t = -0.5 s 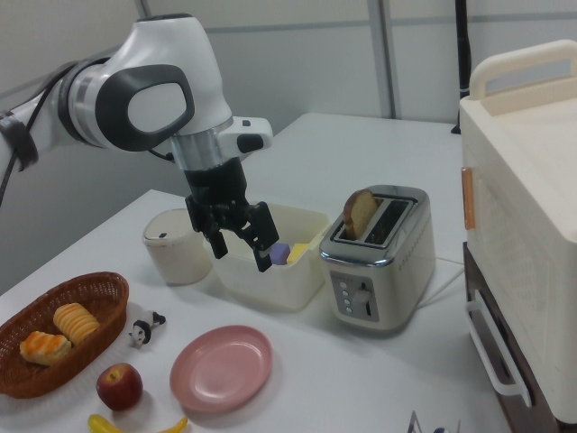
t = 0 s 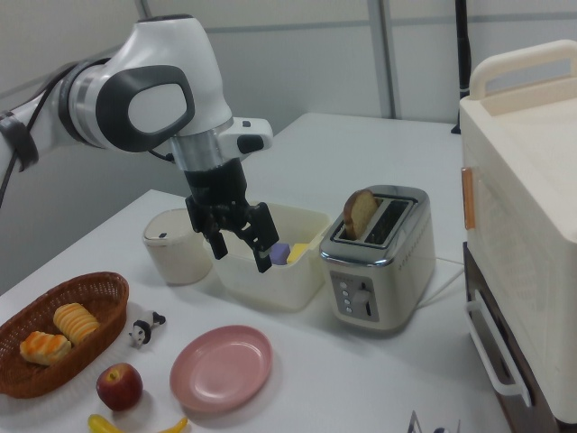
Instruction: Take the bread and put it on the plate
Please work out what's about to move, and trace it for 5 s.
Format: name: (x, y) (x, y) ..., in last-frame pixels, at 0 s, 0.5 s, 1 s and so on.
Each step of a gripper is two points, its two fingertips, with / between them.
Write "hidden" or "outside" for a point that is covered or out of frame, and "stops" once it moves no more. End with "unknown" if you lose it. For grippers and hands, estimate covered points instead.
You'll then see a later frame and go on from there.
slice of bread: (362, 226) (362, 226) (362, 226) (362, 226) (362, 226) (362, 226) (363, 217) (365, 204) (354, 182) (336, 161) (271, 219)
gripper: (265, 269)/(225, 257) (265, 270)/(225, 258) (278, 259)/(238, 249) (311, 229)/(271, 222) (344, 215)/(305, 210) (362, 220)/(327, 216) (354, 220)/(342, 219) (355, 200)/(351, 200) (347, 150)/(344, 150) (320, 147)/(317, 146) (245, 202)/(241, 201)

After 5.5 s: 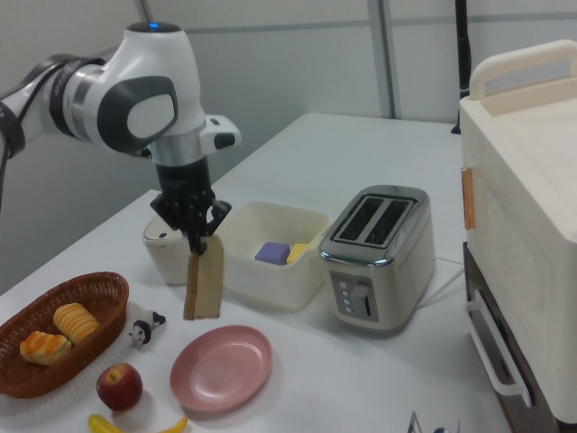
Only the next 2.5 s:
slice of bread: (205, 278) (211, 310) (218, 343) (225, 374) stops
gripper: (203, 251)/(198, 250) (179, 299)/(174, 298) (217, 325)/(184, 322) (275, 302)/(229, 303) (281, 278)/(240, 275) (249, 250)/(215, 237)

